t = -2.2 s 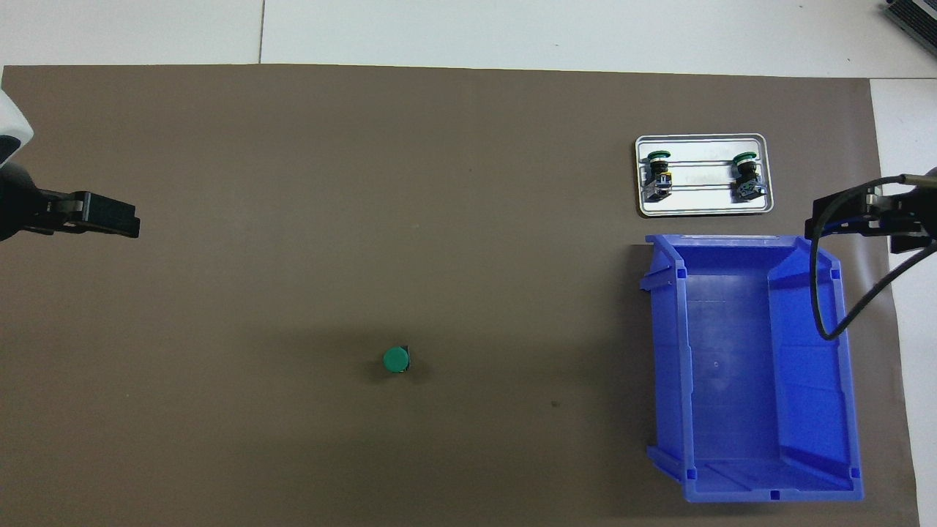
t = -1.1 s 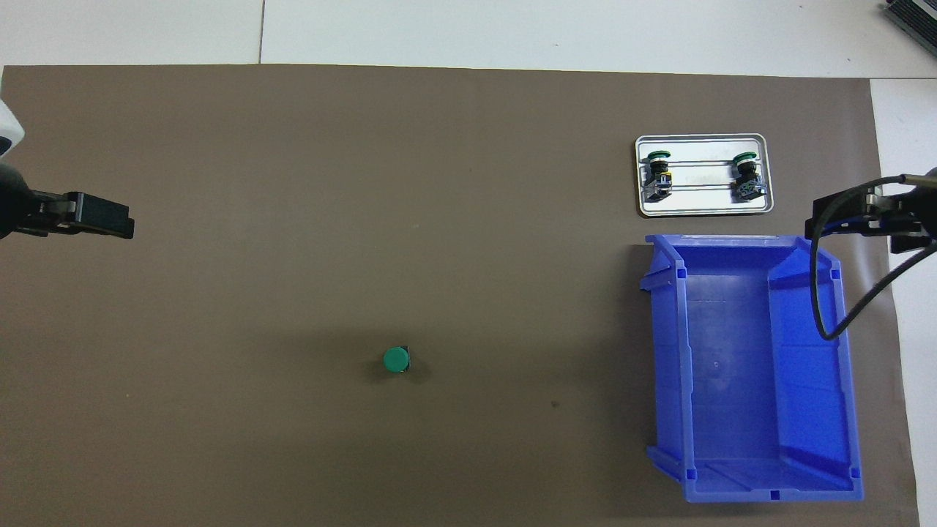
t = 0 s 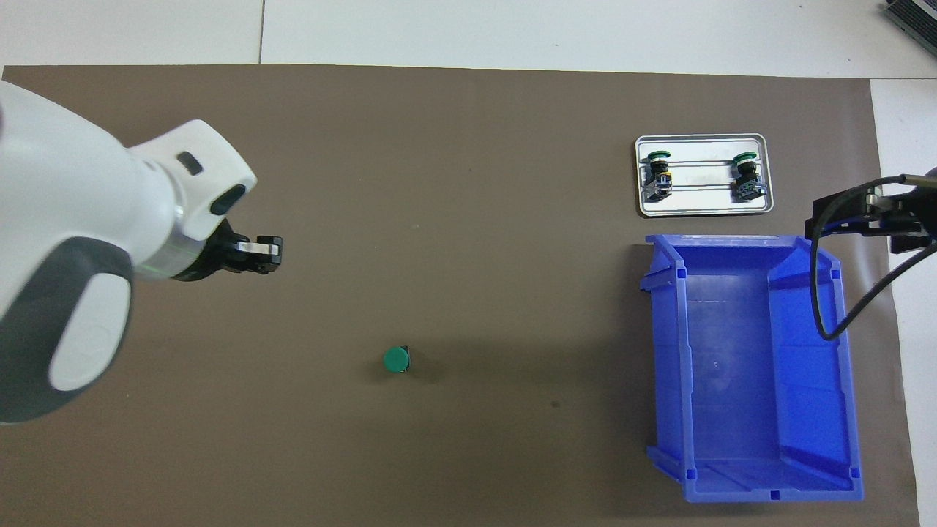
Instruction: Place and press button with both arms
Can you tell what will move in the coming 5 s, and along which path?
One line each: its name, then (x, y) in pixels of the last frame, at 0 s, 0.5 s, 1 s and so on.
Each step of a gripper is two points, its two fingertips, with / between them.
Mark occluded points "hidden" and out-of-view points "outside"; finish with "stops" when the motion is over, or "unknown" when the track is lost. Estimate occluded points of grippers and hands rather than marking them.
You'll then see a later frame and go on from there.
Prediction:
robot's left gripper: (268, 265)/(239, 264) (360, 309)/(359, 309) (387, 343)/(386, 343) (387, 359)/(386, 359) (395, 365)/(394, 365) (401, 350)/(401, 350) (402, 349)/(402, 349) (393, 369)/(392, 369) (397, 379)/(396, 379) (393, 371)/(393, 371) (391, 369)/(390, 369)

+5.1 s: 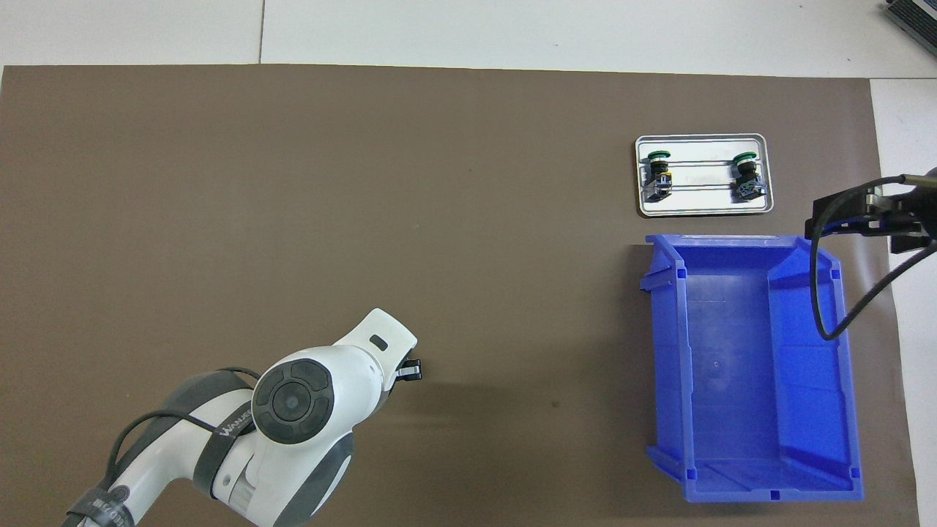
robot's left gripper: (391, 370)/(391, 370) (392, 371)/(391, 371) (390, 372)/(390, 372) (369, 345)/(369, 345) (175, 274)/(166, 275) (106, 267)/(18, 271) (132, 237)/(48, 240) (134, 230)/(52, 233) (114, 221)/(30, 221) (117, 247)/(37, 247) (117, 247)/(36, 248)
robot's right gripper: (890, 244)/(810, 231) (890, 244)/(810, 231) (890, 244)/(810, 231) (890, 244)/(810, 231) (890, 244)/(810, 231) (890, 244)/(809, 232) (769, 233)/(694, 221) (508, 286)/(452, 255) (422, 352)/(382, 311) (424, 363)/(386, 325) (417, 382)/(378, 345)

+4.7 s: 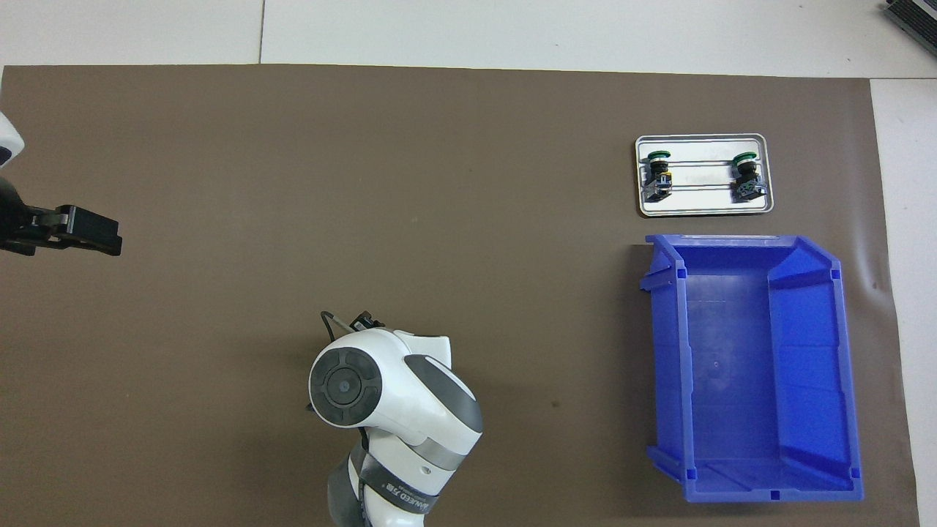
green push button: hidden hidden (395, 362) (406, 357) hidden hidden hidden hidden (749, 313) (741, 314) (733, 315)
robot's right gripper: (421, 369)/(383, 331) (418, 384)/(380, 348) (416, 386)/(383, 353) (417, 363)/(401, 347) (493, 302)/(471, 288) (684, 232)/(656, 225) (805, 270)/(777, 267) (760, 319)/(737, 317) (741, 325)/(718, 322) (745, 322)/(702, 315) (849, 265)/(786, 254)

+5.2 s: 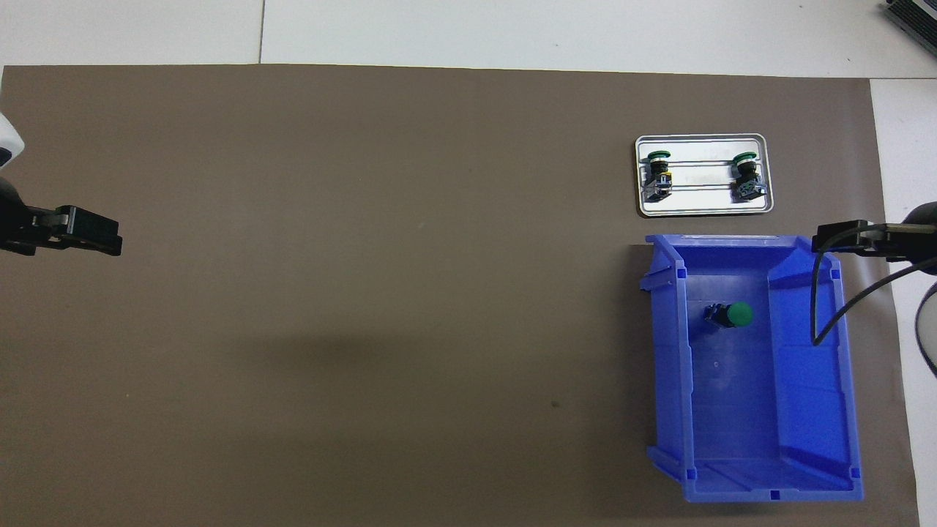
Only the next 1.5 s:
robot's right gripper: (888, 254)/(817, 246) outside/(888, 241) outside/(877, 249) outside/(858, 242)

